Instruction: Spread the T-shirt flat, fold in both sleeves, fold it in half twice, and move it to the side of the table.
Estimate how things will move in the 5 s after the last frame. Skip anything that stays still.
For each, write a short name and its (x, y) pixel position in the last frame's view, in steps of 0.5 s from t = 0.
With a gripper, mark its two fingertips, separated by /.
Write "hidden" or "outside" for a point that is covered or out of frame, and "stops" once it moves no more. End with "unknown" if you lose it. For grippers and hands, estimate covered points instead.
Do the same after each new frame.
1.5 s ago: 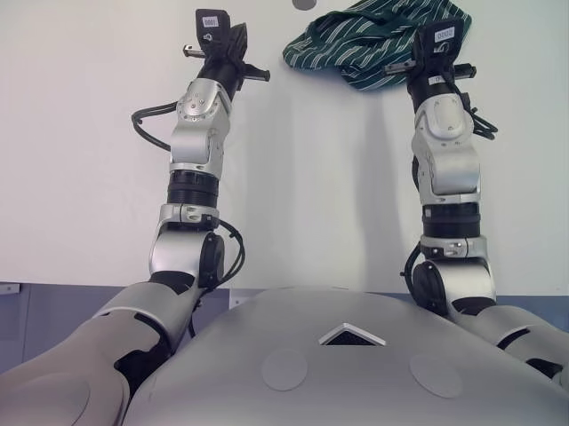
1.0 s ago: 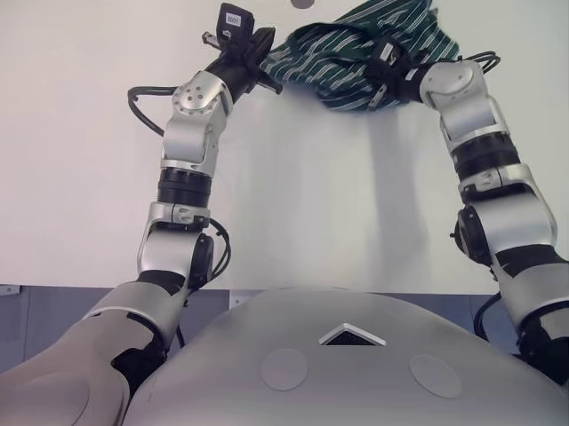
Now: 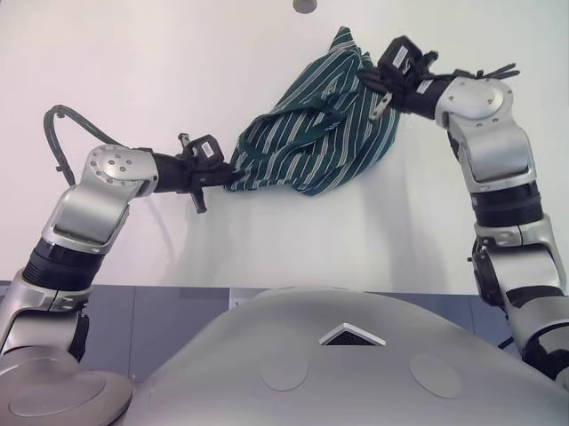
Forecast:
green striped T-shirt: (321, 124) (319, 120) (318, 117) (317, 114) (314, 96) (308, 49) (311, 25) (310, 74) (309, 123) (295, 176) (297, 178)
left gripper: (240, 171)/(242, 176) (230, 143)/(231, 147) (220, 115)/(221, 119) (218, 100)/(218, 104) (216, 77)/(217, 81) (204, 37)/(205, 42) outside outside (203, 114)/(203, 118) (196, 209)/(196, 214) (189, 174)/(189, 178)
right gripper: (357, 75)/(357, 71) (358, 65)/(359, 57) (359, 54)/(360, 42) (357, 53)/(359, 40) (376, 38)/(380, 30) (412, 0)/(414, 0) outside outside (413, 163)/(413, 158) (405, 190)/(405, 185) (380, 73)/(381, 68)

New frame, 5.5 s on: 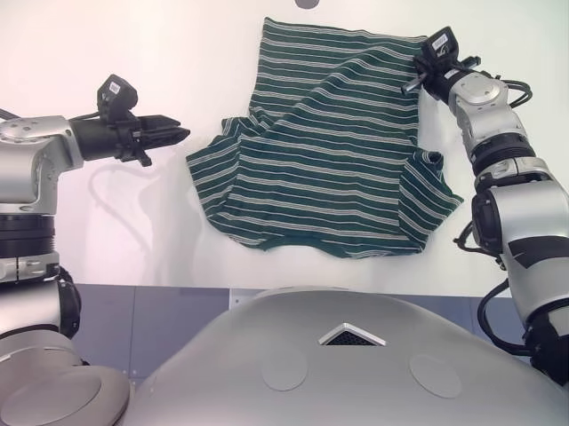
green striped T-shirt: (327, 148) (327, 148) (327, 148) (333, 147) (337, 146) (336, 146) (334, 144) (328, 138) (328, 138) (328, 140) (314, 126)
left gripper: (180, 122)/(190, 132) (187, 166)/(187, 169) (194, 162)/(194, 166) (247, 169)/(247, 173) (286, 171)/(286, 177) (270, 151)/(274, 164) (260, 144)/(266, 158) (261, 144)/(268, 155) (228, 174)/(225, 209) (261, 190)/(254, 217) (252, 143)/(249, 159)
right gripper: (414, 62)/(419, 58) outside (441, 0)/(448, 0) (440, 12)/(447, 10) (440, 44)/(447, 40) (443, 156)/(453, 148) (434, 194)/(440, 187) (349, 193)/(349, 187) (403, 221)/(404, 197) (380, 238)/(373, 220) (373, 153)/(371, 140)

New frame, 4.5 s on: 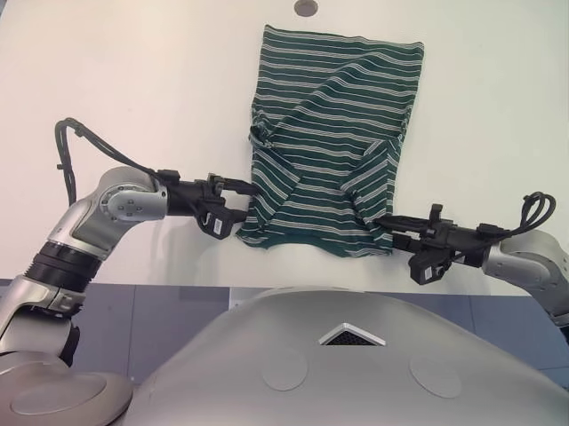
green striped T-shirt: (328, 140) (314, 126) (300, 113) (281, 97) (284, 95) (291, 95) (291, 95) (290, 95) (285, 93) (281, 92) (333, 100)
left gripper: (261, 190)/(254, 217) (252, 143)/(249, 159) (244, 97)/(244, 102) (227, 44)/(231, 48) (253, 91)/(254, 96) (249, 101)/(250, 111) (234, 148)/(235, 161) (256, 146)/(256, 150) (223, 103)/(226, 105) (191, 60)/(195, 61) (172, 34)/(177, 33)
right gripper: (380, 238)/(373, 220) (373, 153)/(371, 140) (366, 67)/(369, 60) (360, 58)/(362, 52) (348, 104)/(348, 99) (323, 174)/(324, 163) (354, 173)/(355, 158) (335, 159)/(336, 154) (321, 141)/(322, 136) (308, 123)/(309, 119) (300, 113)/(300, 108)

